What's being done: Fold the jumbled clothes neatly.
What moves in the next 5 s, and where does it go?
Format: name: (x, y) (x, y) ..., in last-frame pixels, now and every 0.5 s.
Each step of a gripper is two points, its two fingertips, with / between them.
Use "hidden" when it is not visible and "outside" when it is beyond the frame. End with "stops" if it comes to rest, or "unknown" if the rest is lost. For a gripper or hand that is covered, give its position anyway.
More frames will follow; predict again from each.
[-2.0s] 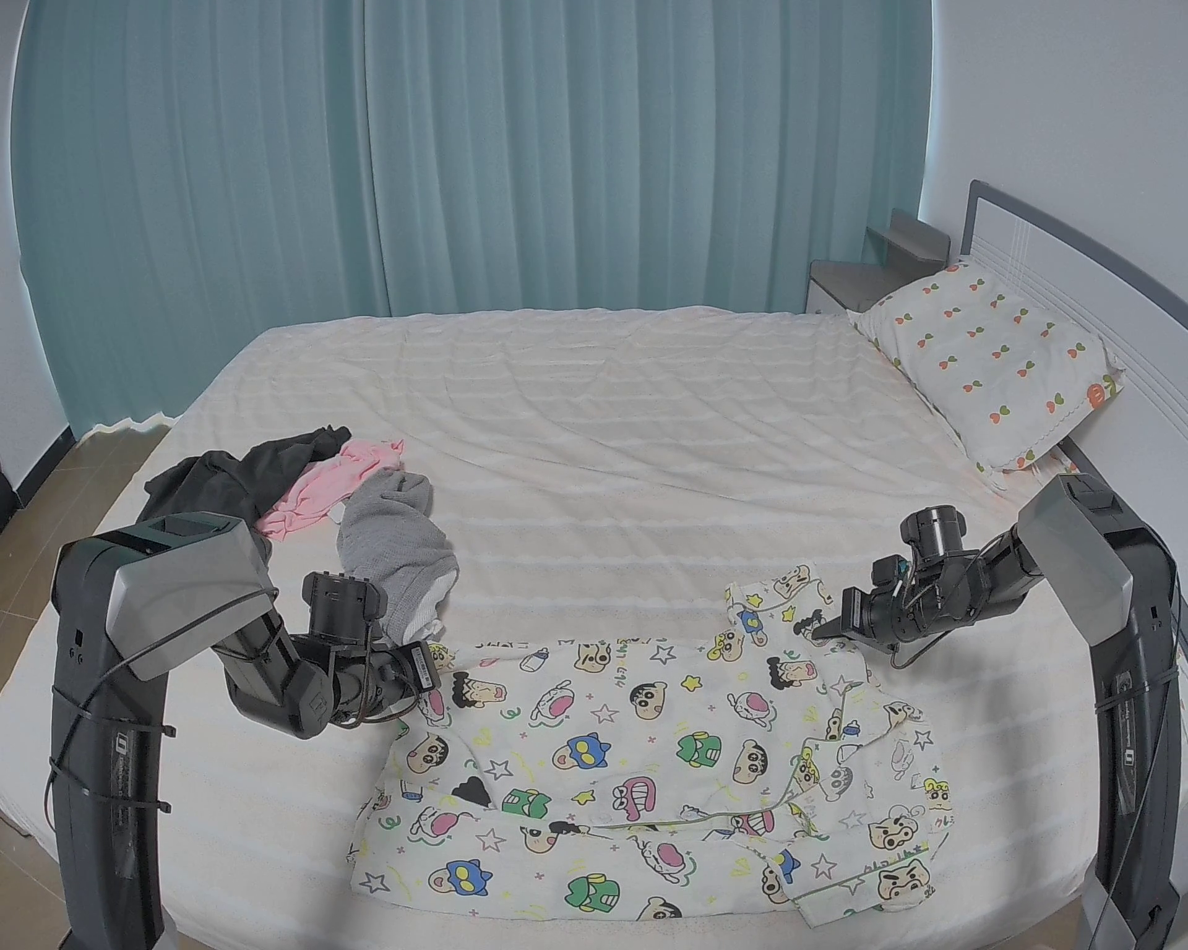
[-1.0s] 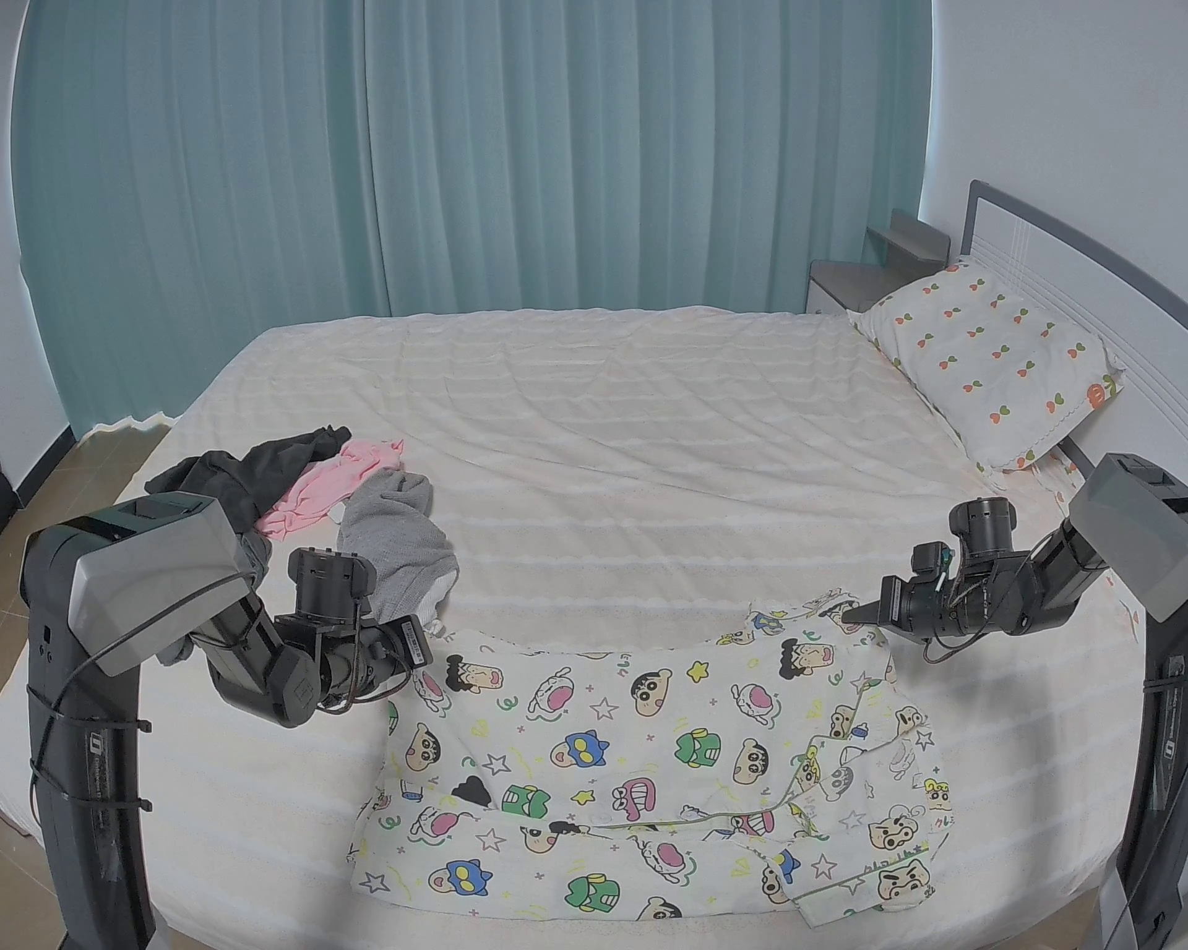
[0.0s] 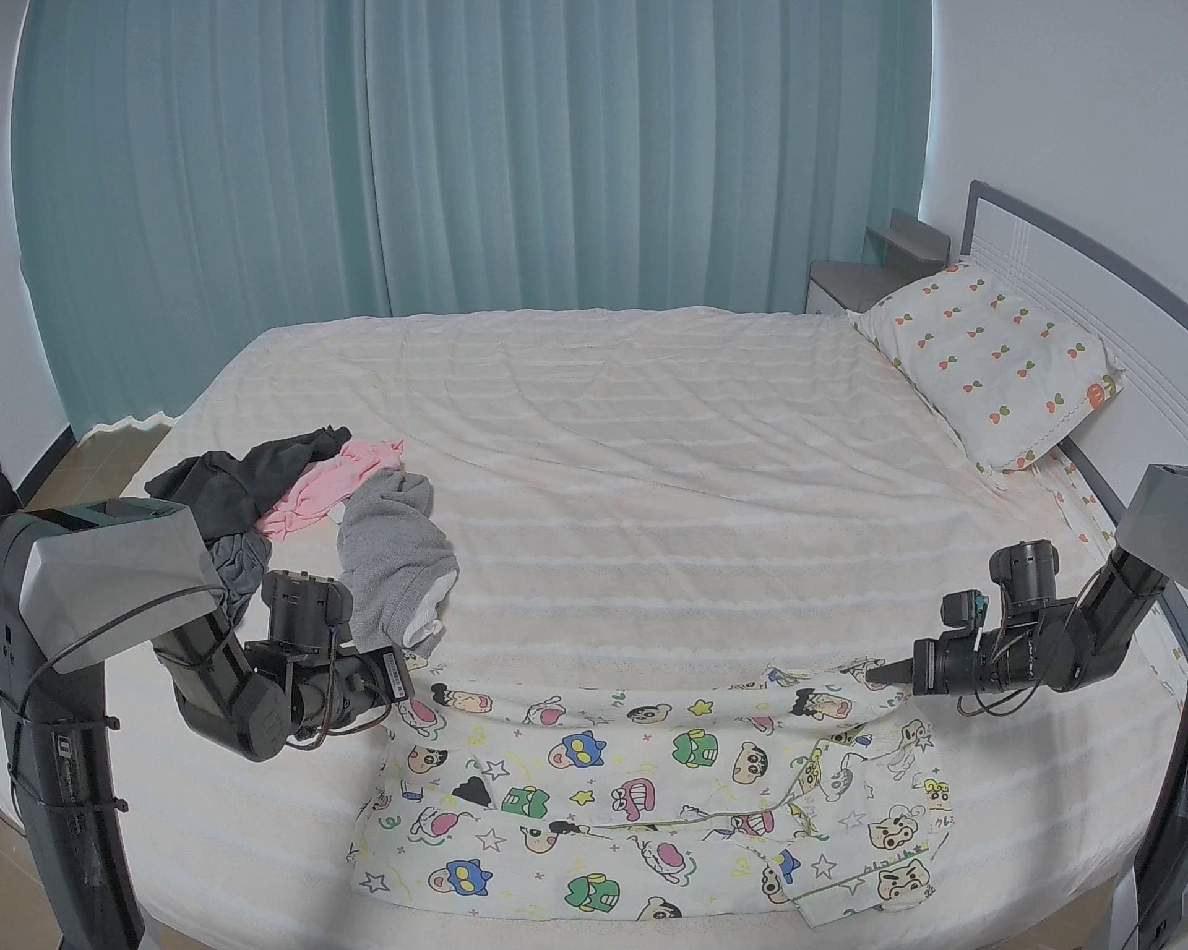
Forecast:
white cartoon-print shirt: (653, 792) (651, 813) (653, 818) (653, 824) stops
robot's left gripper: (393, 676)/(396, 675) (384, 714)/(388, 714) (391, 751)/(395, 750) (388, 775)/(392, 775) (383, 794)/(387, 794) (372, 801)/(399, 800) (337, 784)/(413, 779) (297, 796)/(362, 779) (340, 780)/(399, 747) (364, 772)/(423, 741) (391, 764)/(408, 756)
robot's right gripper: (870, 680)/(872, 680) (879, 735)/(881, 735) (877, 771)/(879, 770) (873, 793)/(876, 792) (876, 818)/(878, 816) (872, 826)/(881, 822) (861, 827)/(908, 803) (901, 788)/(947, 771) (887, 755)/(930, 749) (866, 751)/(901, 759) (865, 756)/(898, 765)

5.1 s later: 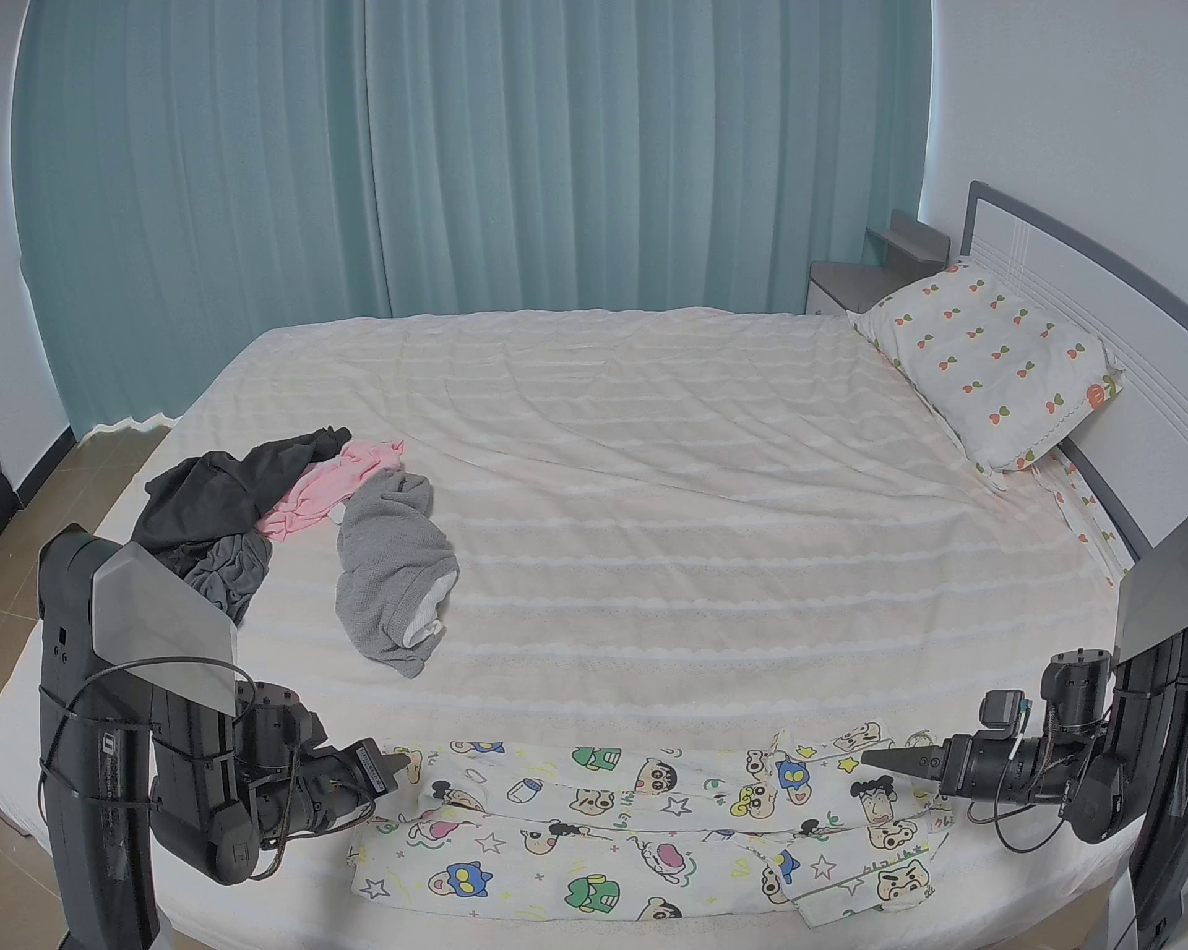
robot's left gripper: (398, 763)/(402, 760) (383, 740)/(385, 738) (366, 726)/(369, 725) (361, 759)/(364, 759) (345, 786)/(380, 783) (324, 803)/(383, 789) (325, 802)/(371, 781) stops
robot's right gripper: (866, 756)/(899, 766) (868, 756)/(901, 766) (869, 754)/(902, 764) (869, 754)/(902, 763) (869, 753)/(903, 762) (856, 710)/(894, 721) (810, 739)/(855, 744) (782, 770)/(832, 768) (794, 809)/(845, 798) (802, 809)/(852, 794) (813, 772)/(863, 764)

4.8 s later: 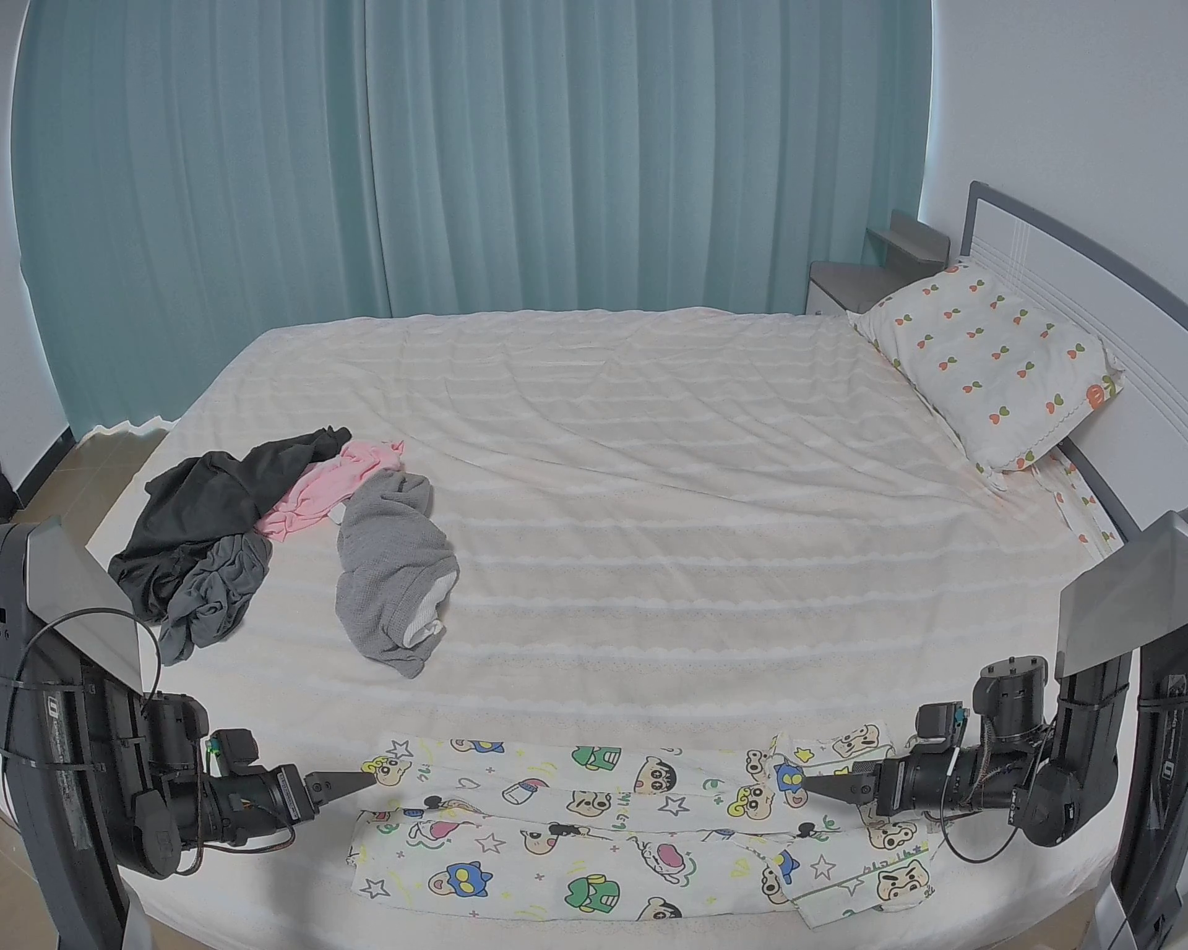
robot's left gripper: (325, 800)/(371, 780) (351, 800)/(410, 771) (344, 769)/(417, 757) (354, 776)/(432, 779) (351, 807)/(432, 822) (324, 809)/(404, 820) (321, 756)/(397, 752) (347, 784)/(425, 796) (364, 795)/(443, 813) (403, 805)/(420, 809) (391, 792)/(397, 793)
robot's right gripper: (806, 778)/(856, 767) (823, 759)/(871, 758) (858, 726)/(902, 743) stops

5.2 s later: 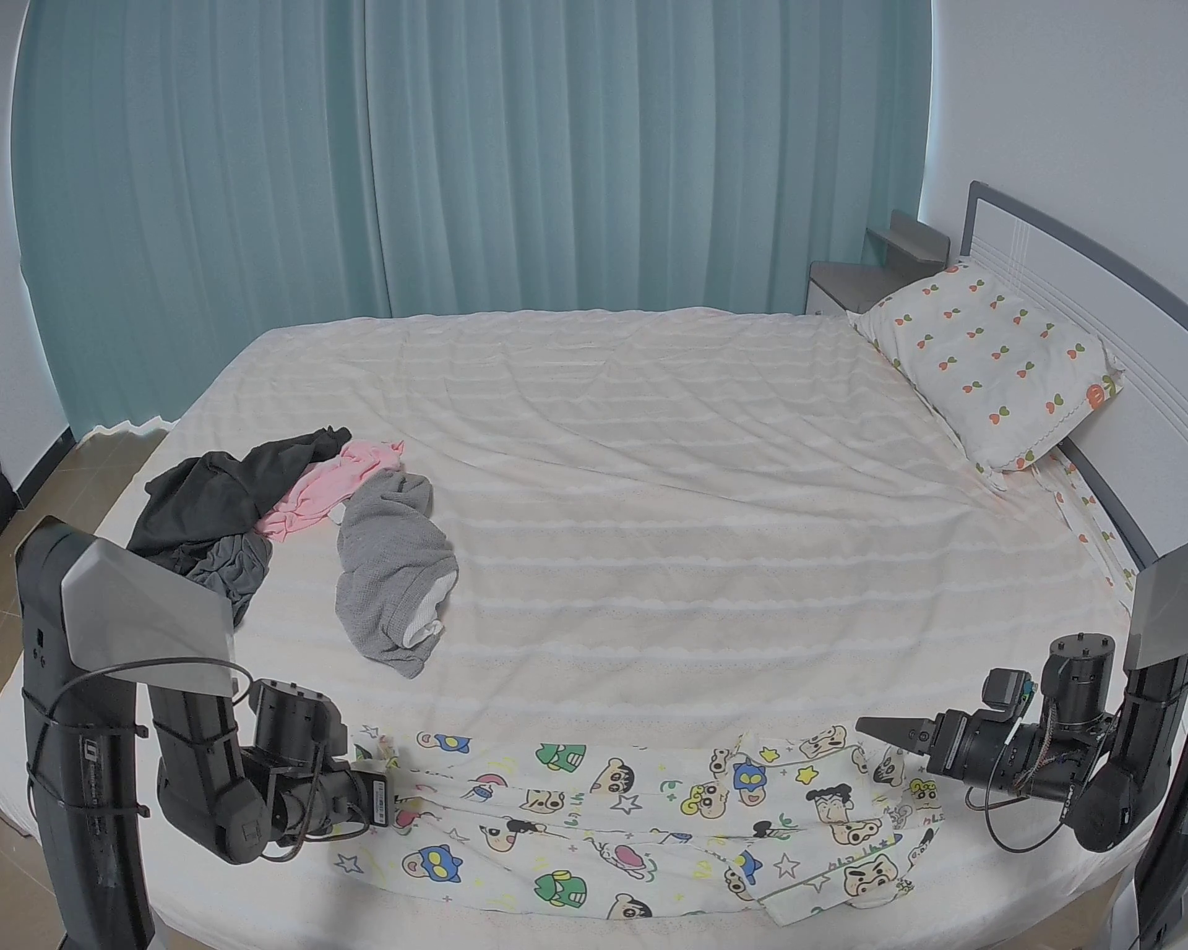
white cartoon-print shirt: (627, 826) (558, 817) (468, 807) (444, 802) (466, 799) (501, 802) (531, 810) (538, 813) (541, 802) (557, 783) (584, 777)
robot's left gripper: (368, 778)/(374, 779) (293, 755)/(298, 754) (199, 730)/(202, 728) (151, 670)/(154, 667) (294, 674)/(300, 671) (528, 711)/(536, 710) (579, 750)/(626, 741) (516, 767)/(616, 750) (477, 770)/(559, 732) (463, 758)/(533, 711) (449, 754)/(511, 704)
robot's right gripper: (861, 723)/(905, 739) (861, 723)/(905, 740) (859, 728)/(903, 744) (857, 731)/(902, 747) (858, 730)/(902, 747) (858, 730)/(902, 747) (857, 732)/(902, 748) (854, 737)/(899, 753) (840, 749)/(888, 762) (814, 767)/(868, 774) (798, 745)/(854, 750)

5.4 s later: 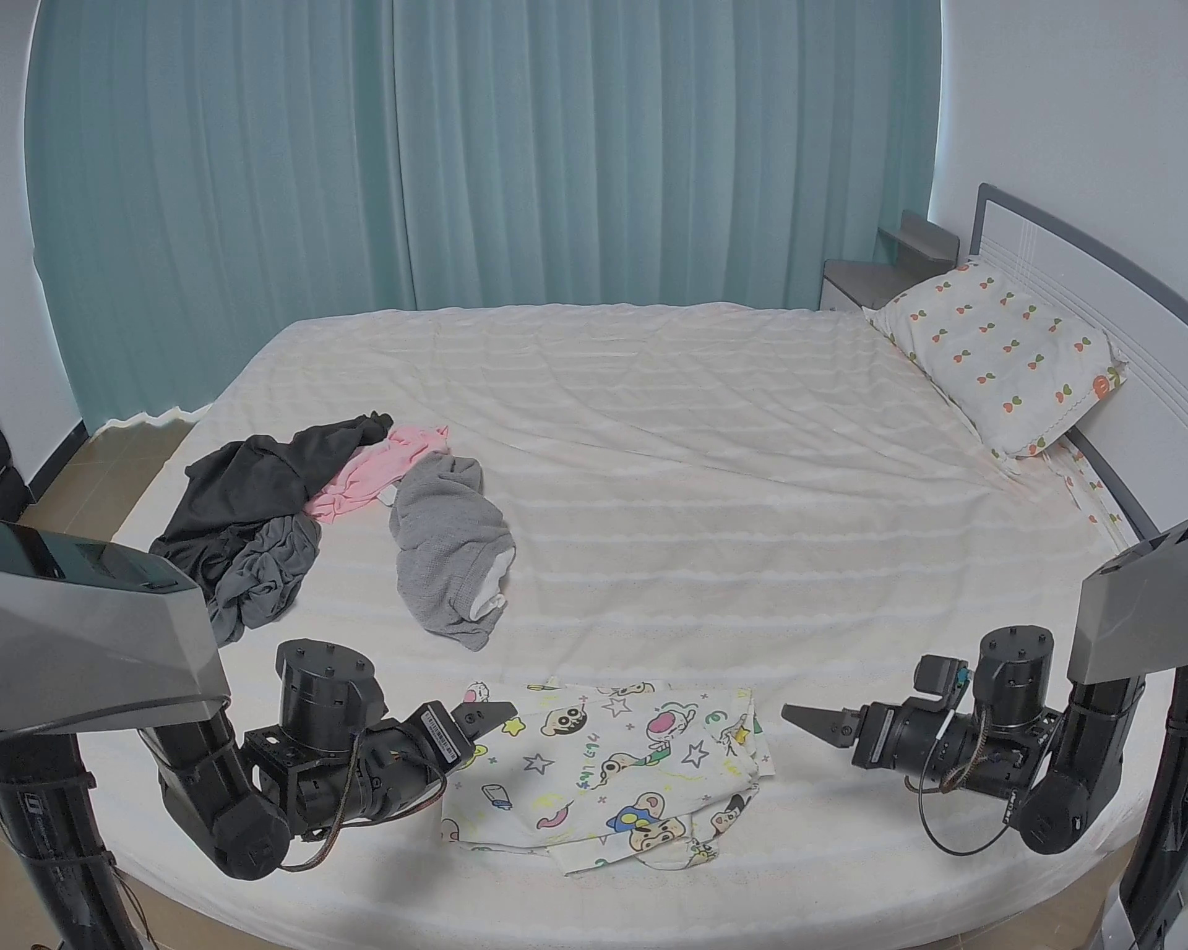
robot's right gripper: (785, 699)/(841, 705) (717, 710)/(783, 706) (661, 744)/(729, 721) (708, 748)/(711, 747) (735, 791)/(738, 789) (765, 856)/(767, 854) (746, 875)/(799, 835) (733, 758)/(793, 734) (709, 718)/(770, 712) (707, 728)/(769, 724) (696, 734)/(758, 729)

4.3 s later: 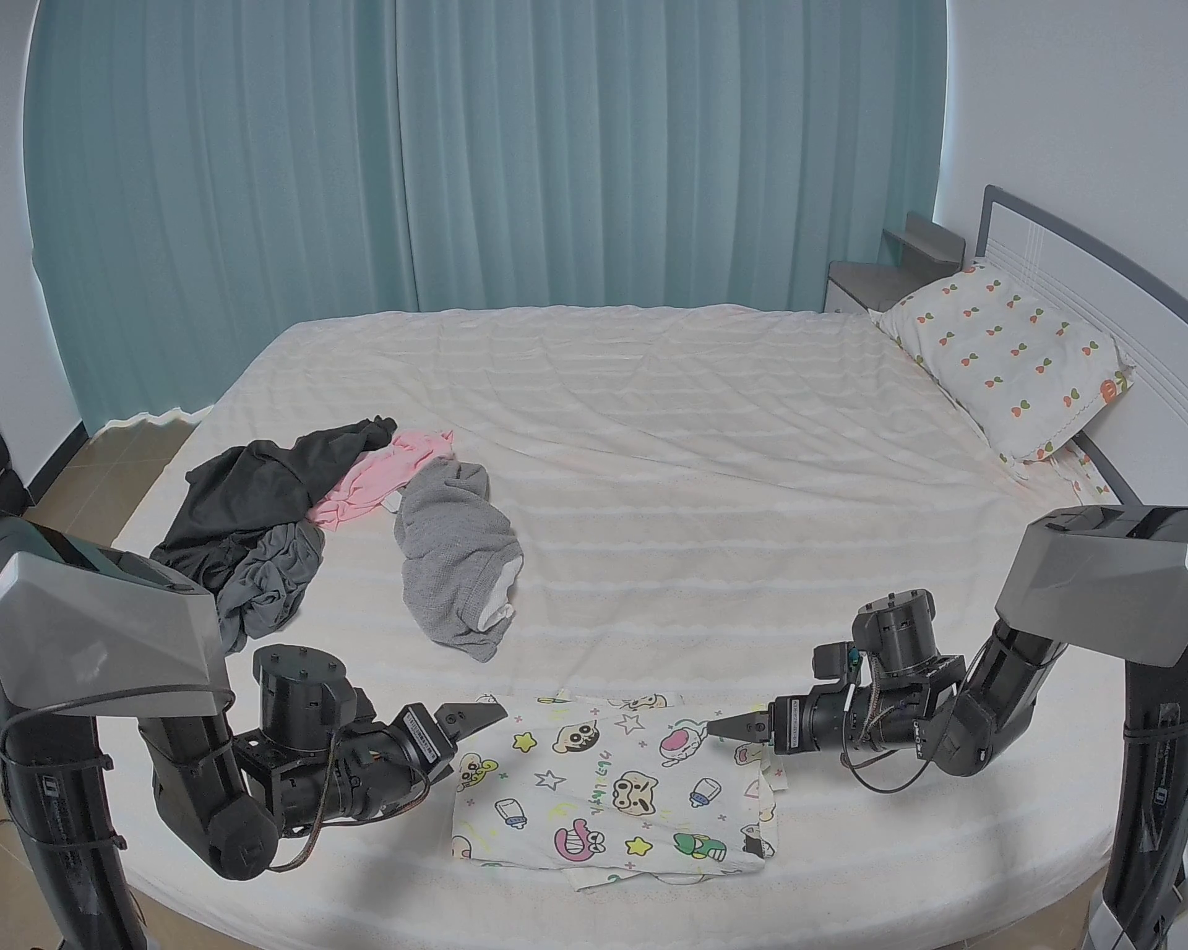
robot's left gripper: (448, 767)/(500, 714) (448, 769)/(501, 717) (447, 770)/(500, 718) (447, 770)/(499, 718) (447, 769)/(499, 717) (447, 769)/(499, 717) (440, 764)/(498, 721) (426, 762)/(500, 755) (460, 772)/(537, 767) (474, 770)/(552, 767) (474, 771)/(552, 767)
robot's right gripper: (711, 725)/(773, 721) (702, 736)/(765, 732) (724, 736)/(734, 735) (740, 716)/(743, 716) (758, 701)/(761, 701) (761, 695)/(774, 695) (751, 719)/(815, 713) (736, 757)/(801, 740) (718, 779)/(784, 763) stops

